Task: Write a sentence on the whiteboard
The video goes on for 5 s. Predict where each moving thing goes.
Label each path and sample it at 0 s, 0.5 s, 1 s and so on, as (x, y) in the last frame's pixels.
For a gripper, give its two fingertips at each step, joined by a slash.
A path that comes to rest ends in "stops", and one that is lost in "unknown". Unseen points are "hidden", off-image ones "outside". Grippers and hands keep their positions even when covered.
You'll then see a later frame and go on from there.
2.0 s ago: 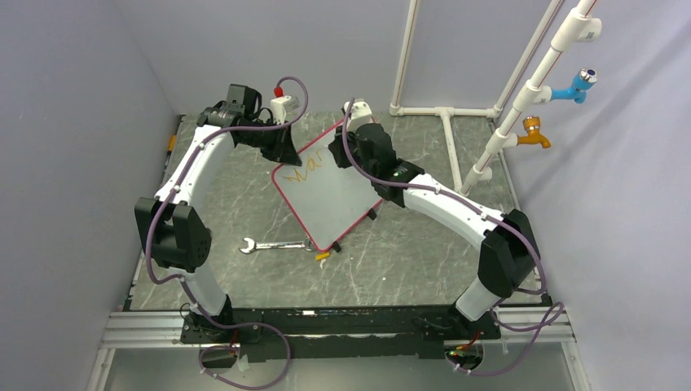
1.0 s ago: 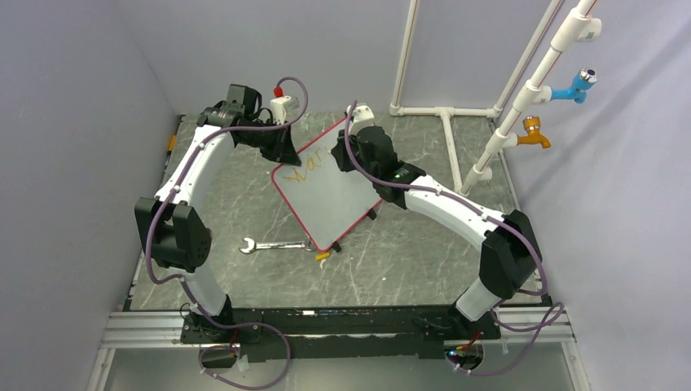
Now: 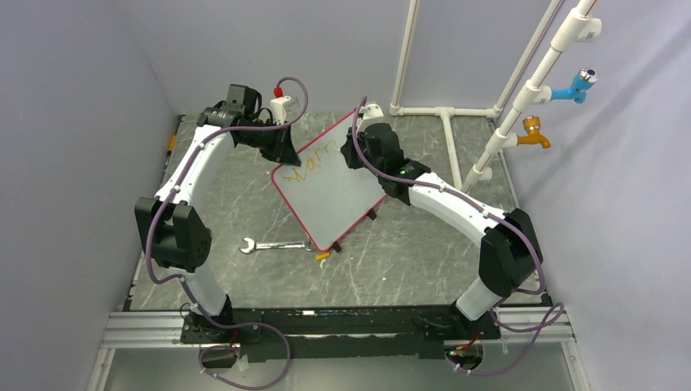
white marker with orange ink: (347, 150) (351, 145) (356, 142) (363, 148) (379, 150) (380, 171) (368, 188) (336, 205) (322, 204) (317, 195) (320, 201)
robot's right gripper: (342, 149)/(345, 149) (342, 138)/(345, 137) (352, 142)/(355, 141) (358, 145)/(362, 144) (377, 149)/(380, 148) (376, 167)/(379, 166) (364, 187)/(367, 185) (331, 203)/(333, 201) (315, 203)/(317, 201) (310, 190)/(312, 188) (313, 198)/(316, 196)

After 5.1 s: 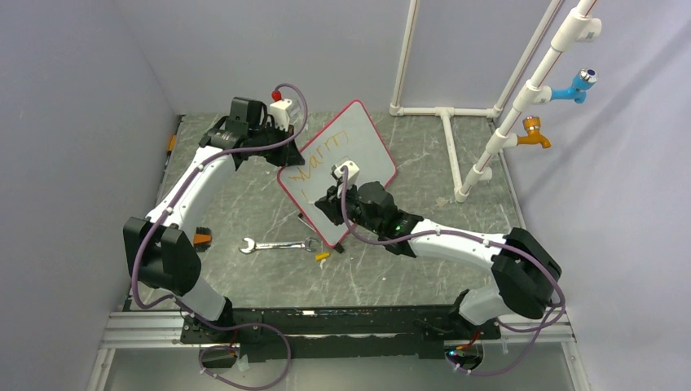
robot's left gripper: (303, 161)/(303, 161) (303, 161)/(303, 161) (303, 161)/(303, 161) (303, 161)/(303, 161) (302, 161)/(302, 161) (297, 165)/(297, 165) (292, 168)/(292, 168) stops
robot's right gripper: (316, 202)/(318, 200) (316, 201)/(318, 199) (312, 190)/(314, 188) (312, 191)/(315, 189) (317, 198)/(320, 196) (321, 197)/(323, 195) (313, 193)/(315, 191) (309, 198)/(311, 196) (309, 193)/(312, 192) (307, 190)/(309, 188) (308, 198)/(311, 196)

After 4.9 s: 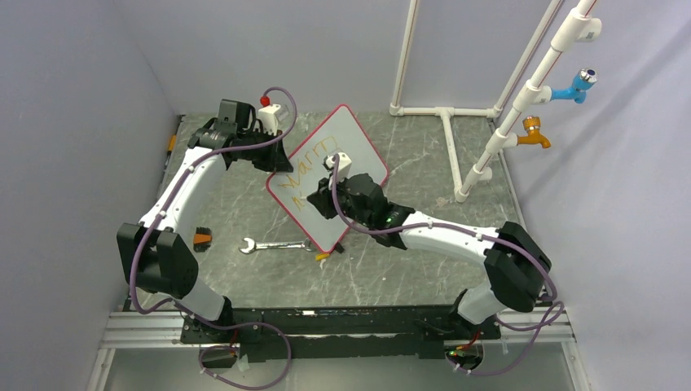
white marker with orange ink: (314, 199) (318, 203) (323, 201) (328, 187) (322, 190) (317, 195) (319, 198) (321, 196) stops
robot's right gripper: (308, 197)/(311, 196) (312, 201)/(314, 199) (319, 200)/(321, 198) (323, 185)/(325, 184) (314, 189)/(316, 187) (310, 193)/(312, 191) (313, 198)/(316, 196) (313, 189)/(316, 187) (313, 190)/(316, 188) (321, 196)/(324, 195) (317, 183)/(320, 182)

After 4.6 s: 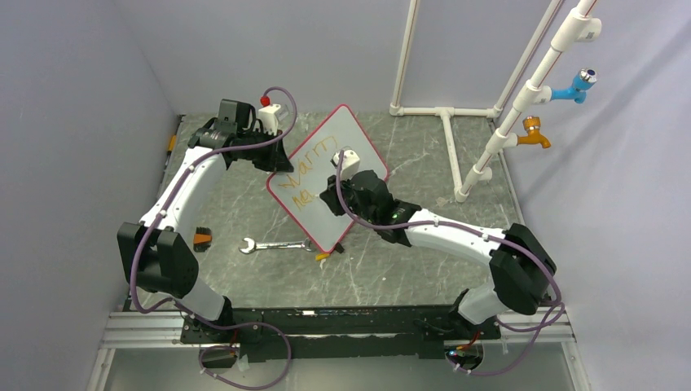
white marker with orange ink: (326, 197) (323, 191) (322, 190) (325, 194) (322, 190) (319, 184) (322, 184) (325, 184) (325, 184) (328, 189) (329, 189)
robot's right gripper: (322, 194)/(324, 192) (316, 183)/(318, 181) (315, 186)/(318, 184) (320, 193)/(322, 191) (316, 187)/(318, 185) (313, 180)/(316, 179) (318, 178)/(321, 176) (324, 181)/(327, 179) (320, 183)/(322, 181) (322, 187)/(325, 186) (323, 188)/(326, 187)

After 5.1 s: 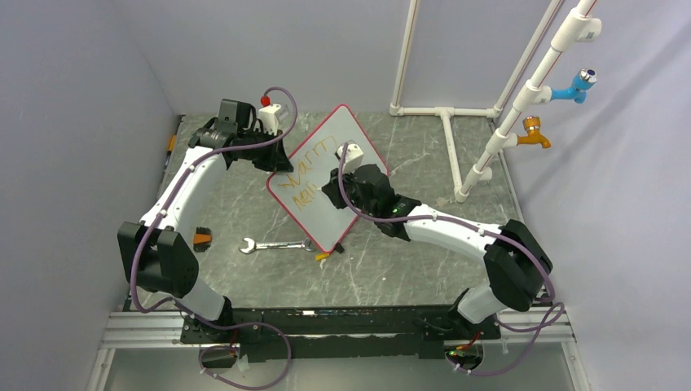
white marker with orange ink: (328, 189) (326, 181) (331, 181) (333, 181) (333, 182) (334, 183) (331, 174) (338, 166) (336, 168) (334, 177) (343, 174)
robot's right gripper: (323, 188)/(326, 186) (321, 176)/(324, 175) (326, 178)/(328, 177) (328, 181)/(330, 179) (328, 181)/(330, 179) (330, 182)/(332, 181) (326, 172)/(328, 171) (333, 165)/(336, 164) (330, 168)/(333, 167) (328, 176)/(331, 175) (338, 173)/(340, 173)

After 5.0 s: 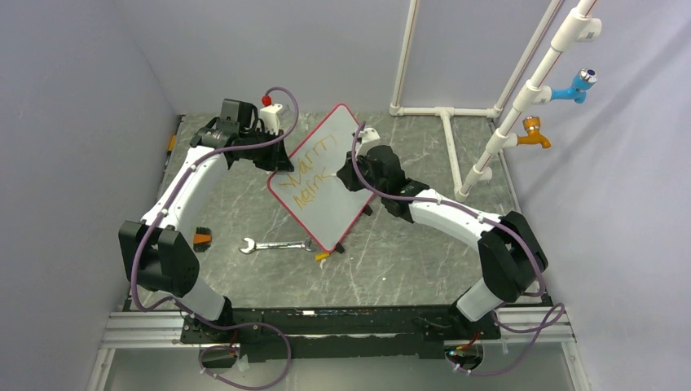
white marker with orange ink: (343, 174) (339, 184) (351, 180) (357, 191) (348, 204) (339, 214) (335, 212) (331, 209) (330, 221) (334, 219) (339, 210)
robot's right gripper: (338, 173)/(340, 173) (334, 182)/(337, 181) (347, 177)/(349, 175) (356, 187)/(359, 186) (347, 206)/(350, 204) (334, 215)/(336, 213) (329, 208)/(331, 206) (325, 207)/(327, 206) (322, 222)/(324, 220) (330, 218)/(332, 216) (334, 208)/(336, 206)

